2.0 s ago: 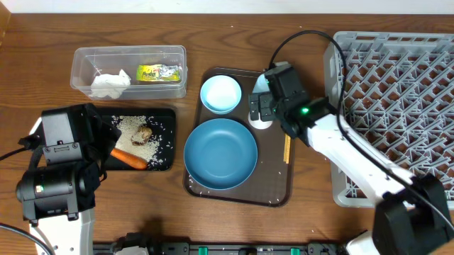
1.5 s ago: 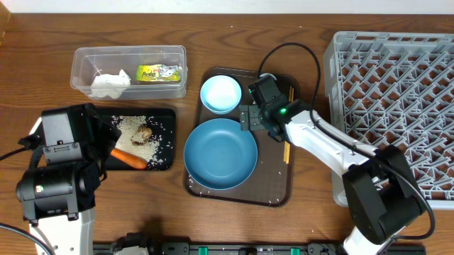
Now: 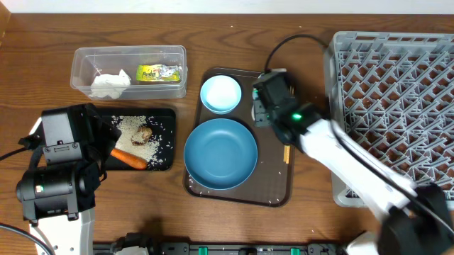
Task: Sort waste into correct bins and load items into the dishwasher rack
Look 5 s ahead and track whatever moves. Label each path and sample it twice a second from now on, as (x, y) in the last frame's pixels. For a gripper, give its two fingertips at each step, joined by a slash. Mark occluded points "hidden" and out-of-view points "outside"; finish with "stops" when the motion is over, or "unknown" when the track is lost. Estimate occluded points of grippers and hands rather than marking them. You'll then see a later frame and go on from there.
pink cup: (262, 112) (338, 89) (392, 80) (395, 93) stops
light blue cup: (265, 89) (265, 89) (265, 89) (265, 89) (265, 89) (265, 89) (265, 89) (265, 89) (266, 89) (331, 51) (427, 68)
right gripper: (255, 115)/(275, 112) (332, 100)/(347, 84) (386, 89)/(400, 70) (384, 81)/(408, 89) (324, 67)/(354, 74) (268, 81)/(301, 80) (250, 91)/(281, 86) (253, 92)/(278, 88) (256, 92)/(278, 87) (326, 64)/(344, 49) (418, 75)/(434, 62)

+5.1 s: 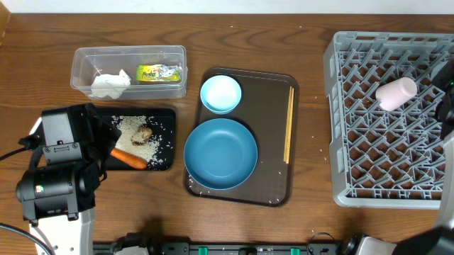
pink cup: (396, 94) (395, 94) (396, 94) (396, 94) (396, 94) (395, 94) (393, 93) (387, 91) stops
light blue cup: (447, 75) (434, 101) (426, 106) (426, 106) (426, 106) (426, 104) (425, 102) (419, 95) (415, 96) (415, 102) (415, 103)
right gripper: (436, 79)/(453, 68) (423, 76)/(445, 106) (420, 80)/(441, 111) (423, 85)/(440, 115) outside (436, 105)/(445, 112) (436, 99)/(445, 107) (433, 90)/(442, 101) (424, 84)/(434, 96) (414, 82)/(423, 93) (426, 91)/(434, 102)

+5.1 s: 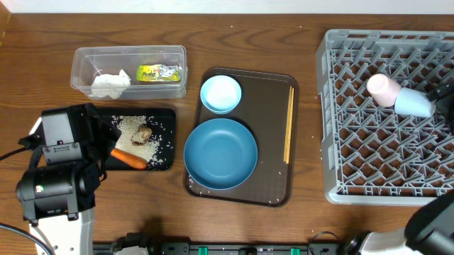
right gripper: (429, 94)/(438, 105) (419, 90)/(428, 101) (414, 92)/(423, 103) (416, 94)/(425, 103) (417, 97)/(426, 106) (419, 101)/(428, 108) (415, 98)/(425, 110) (406, 93)/(419, 113) (404, 90)/(418, 117) (406, 88)/(420, 118) (410, 85)/(425, 114)

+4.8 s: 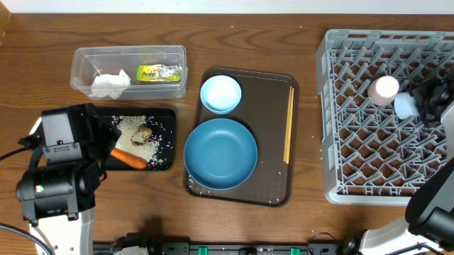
right gripper: (409, 89)/(422, 118) (411, 79)/(428, 108) (389, 64)/(407, 86) (360, 76)/(383, 88) (369, 81)/(389, 92) (377, 85)/(396, 96) (338, 69)/(358, 81) (227, 120)/(243, 135) (196, 169)/(210, 178) (192, 183)/(209, 193) (196, 182)/(211, 192)

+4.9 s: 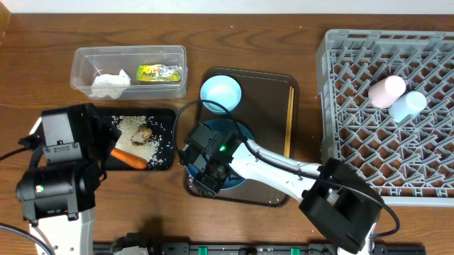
large blue plate: (221, 154) (225, 151) (227, 149) (227, 147) (224, 148) (224, 148) (224, 148) (226, 145) (240, 133) (287, 115) (333, 98)
right gripper: (196, 182)/(211, 193) (197, 179)/(211, 189) (206, 164)/(219, 176) (217, 142)/(231, 157) (245, 122)/(261, 141) (217, 156)/(233, 172) (195, 183)/(211, 195) (199, 177)/(214, 186) (212, 164)/(222, 172) (260, 133)/(270, 137) (308, 103)/(317, 102)

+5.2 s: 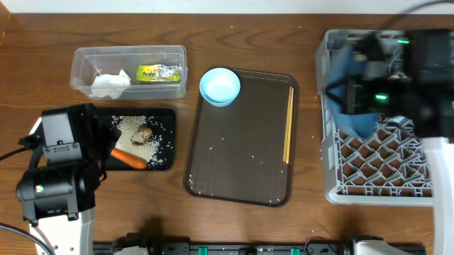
pink cup: hidden (387, 92) (387, 92) (387, 92) (387, 92) (387, 92) (388, 93) (399, 108) (401, 112) stops
light blue cup: hidden (407, 106) (407, 106) (407, 106) (407, 106) (407, 106) (410, 108) (424, 119) (425, 122) stops
large blue plate: (352, 91) (376, 111) (382, 124) (384, 130) (383, 119) (377, 123) (387, 127) (406, 140) (417, 149) (423, 154) (426, 173)
grey dishwasher rack: (387, 118) (387, 118) (387, 118) (387, 118) (387, 118) (387, 118) (389, 120) (399, 133) (400, 136) stops
right gripper: (327, 91)/(336, 88) (365, 103)/(374, 102) (374, 113)/(383, 112) (379, 119)/(387, 119) (381, 113)/(389, 115) (374, 120)/(382, 121) (384, 120)/(393, 122) (394, 130)/(402, 132) (394, 141)/(403, 143) (405, 145)/(412, 153) (417, 141)/(422, 156)

